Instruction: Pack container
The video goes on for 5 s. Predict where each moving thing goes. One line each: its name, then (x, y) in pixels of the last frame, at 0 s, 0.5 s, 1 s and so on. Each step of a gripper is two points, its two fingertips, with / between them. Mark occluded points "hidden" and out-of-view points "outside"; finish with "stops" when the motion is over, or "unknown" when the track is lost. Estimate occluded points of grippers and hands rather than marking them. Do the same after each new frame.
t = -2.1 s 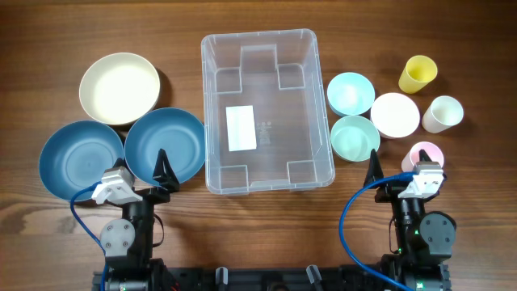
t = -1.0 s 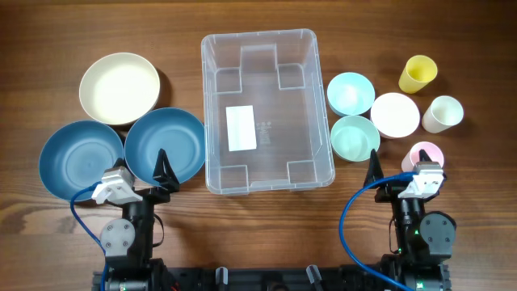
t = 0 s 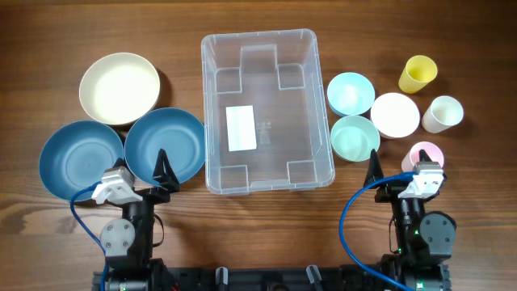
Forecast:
robot's left gripper: (122, 159)/(161, 150) (122, 159)/(161, 150) (122, 159)/(161, 150) (122, 159)/(161, 150) (122, 159)/(161, 150) (122, 159)/(161, 150) (122, 159)/(161, 150) (122, 159)/(161, 150) (123, 159)/(162, 150) (98, 138)/(144, 131) (83, 37)/(134, 26)
robot's right gripper: (375, 151)/(420, 151) (375, 151)/(420, 151) (375, 151)/(420, 151) (375, 151)/(420, 151) (375, 151)/(420, 151) (375, 151)/(420, 151) (375, 151)/(420, 151) (375, 151)/(420, 151) (377, 149)/(423, 149) (395, 127)/(448, 127) (451, 17)/(506, 18)

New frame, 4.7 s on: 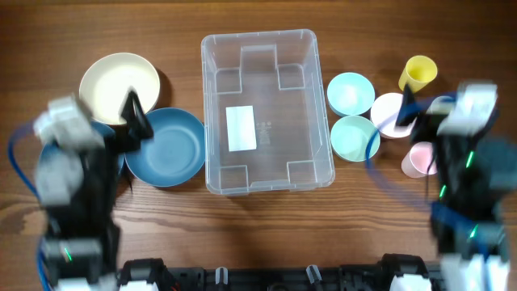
cream bowl: (120, 89) (120, 89) (120, 89) (120, 89) (120, 89) (119, 88) (119, 87) (160, 83) (211, 79) (263, 74) (272, 77)
robot's left gripper: (82, 101)/(132, 89) (85, 18)/(135, 7) outside/(12, 36) (36, 103)/(56, 80) (80, 84)/(101, 78) (68, 100)/(91, 90) (90, 103)/(94, 101) (71, 69)/(72, 69) (174, 17)/(174, 17) (235, 61)/(236, 61) (238, 73)/(238, 73)
robot's right gripper: (409, 82)/(466, 82) (484, 25)/outside (509, 47)/outside stops

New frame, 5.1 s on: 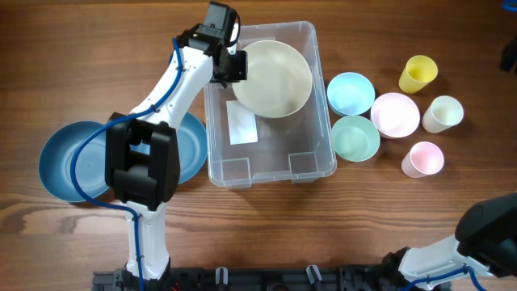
cream bowl: (272, 78) (267, 91) stops
dark blue bowl: (82, 161) (82, 161) (82, 161) (82, 161) (82, 161) (82, 161) (82, 161) (75, 155) (53, 81) (194, 55) (273, 63)
robot's left gripper: (235, 71)/(241, 71) (217, 54)/(236, 52) (88, 97)/(111, 79) (70, 160)/(78, 138) (62, 200)/(70, 175) (64, 215)/(73, 190) (62, 208)/(69, 184) (67, 193)/(67, 193) (31, 135)/(31, 135) (188, 41)/(188, 41) (236, 65)/(236, 65)

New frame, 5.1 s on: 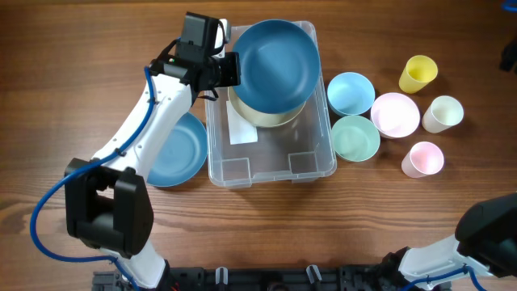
dark blue bowl: (275, 66) (268, 89) stops
dark blue bowl: (166, 147) (166, 147) (166, 147) (166, 147) (167, 147) (159, 120) (191, 48) (252, 54) (275, 72) (267, 89) (267, 89)
robot's left gripper: (235, 68)/(235, 68) (217, 64)/(248, 61) (93, 124)/(129, 98) (117, 160)/(144, 135) (128, 165)/(151, 142) (134, 149)/(134, 148) (138, 61)/(138, 61) (235, 69)/(235, 69) (230, 79)/(246, 75) (172, 51)/(197, 38) (75, 92)/(98, 64)

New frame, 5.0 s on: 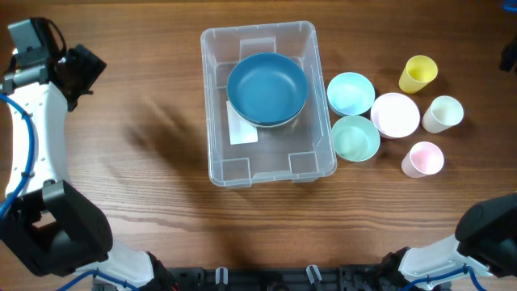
cream cup: (443, 114) (443, 114) (443, 114) (443, 114) (456, 98) (378, 107) (299, 117) (246, 136) (234, 145) (235, 140) (235, 137)
robot's right gripper: (509, 49)/outside (510, 43)/outside (479, 72)/(515, 93) (449, 115)/(463, 125) (469, 103)/(469, 104) (386, 28)/(386, 28) (267, 88)/(267, 88) (252, 128)/(252, 128) (239, 139)/(239, 138) (246, 127)/(246, 127) (242, 120)/(242, 120)

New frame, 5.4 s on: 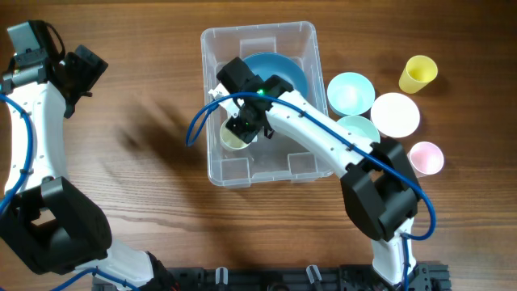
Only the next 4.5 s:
yellow cup: (418, 74) (418, 74) hidden (418, 74) (417, 74) (412, 73) (342, 40) (275, 96) (233, 128) (237, 126)
robot's right gripper: (242, 125)/(242, 125) (234, 130)/(245, 117) (278, 48)/(314, 30) (434, 44)/(473, 55) (413, 72)/(439, 83) (426, 75)/(426, 76) (351, 38)/(351, 38) (256, 114)/(256, 114) (241, 117)/(241, 117) (245, 113)/(245, 113)

